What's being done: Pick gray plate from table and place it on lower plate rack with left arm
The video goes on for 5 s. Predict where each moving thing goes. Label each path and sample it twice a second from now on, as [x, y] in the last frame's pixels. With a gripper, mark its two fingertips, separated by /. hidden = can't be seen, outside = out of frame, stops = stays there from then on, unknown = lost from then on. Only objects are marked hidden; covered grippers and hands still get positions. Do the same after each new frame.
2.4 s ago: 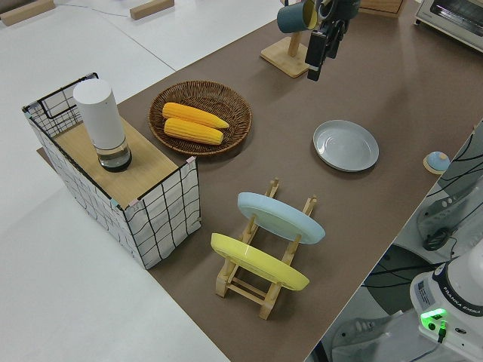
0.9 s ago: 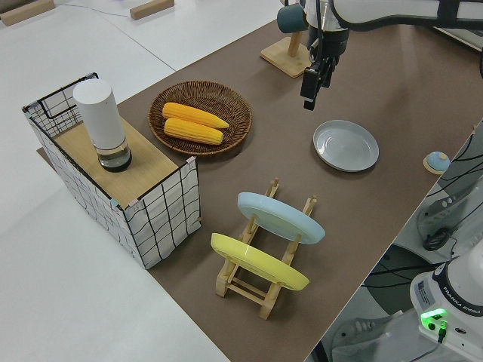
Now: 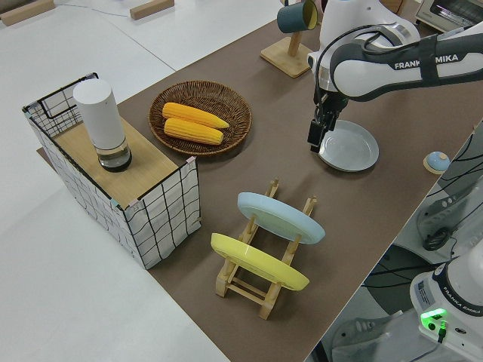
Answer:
gray plate: [346, 146] [346, 146] [346, 146] [346, 146] [346, 146] [343, 145] [339, 142] [336, 138] [332, 133] [325, 131] [317, 137]
black robot gripper: [315, 151]/[330, 130] [319, 163]/[333, 142] [324, 170]/[334, 154] [328, 170]/[333, 162] [329, 168]/[332, 164] [329, 166]/[330, 163] [327, 160]/[329, 157] [326, 153]/[327, 149] [324, 145]/[326, 142] [317, 140]/[319, 136] [311, 140]/[313, 137]

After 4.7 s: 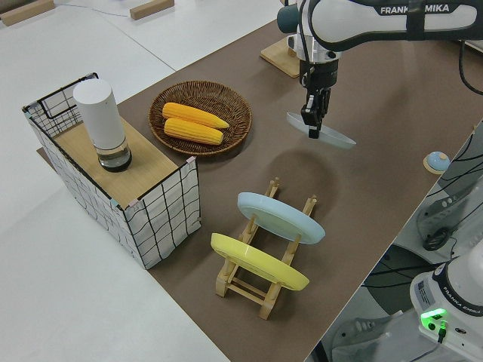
gray plate: [321, 130] [314, 142] [308, 154] [301, 164] [295, 170] [294, 175] [296, 180] [297, 184] stops
black robot gripper: [313, 137]/[315, 134] [310, 143]/[311, 140] [306, 149]/[308, 146] [303, 154]/[304, 151] [299, 159]/[301, 156] [301, 162]/[304, 154] [304, 164]/[309, 150] [308, 164]/[315, 145] [315, 140]/[324, 119] [322, 115]/[333, 94] [328, 94]/[340, 72]

